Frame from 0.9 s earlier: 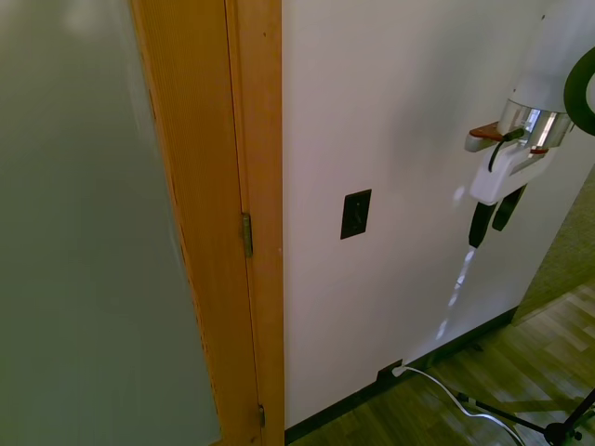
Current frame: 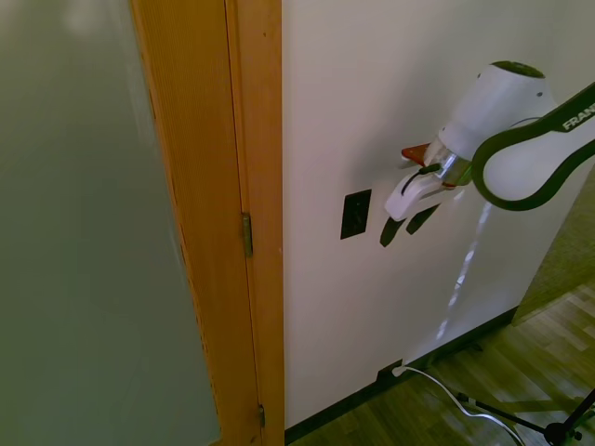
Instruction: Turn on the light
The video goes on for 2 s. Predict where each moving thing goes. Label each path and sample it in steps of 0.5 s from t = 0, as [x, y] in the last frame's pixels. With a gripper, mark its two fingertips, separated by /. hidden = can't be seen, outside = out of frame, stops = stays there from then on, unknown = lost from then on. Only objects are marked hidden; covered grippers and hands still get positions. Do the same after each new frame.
Franka robot gripper: [383, 245]/[409, 233] [369, 240]/[394, 229] [354, 235]/[379, 225] [346, 232]/[367, 224] [347, 230]/[361, 225]

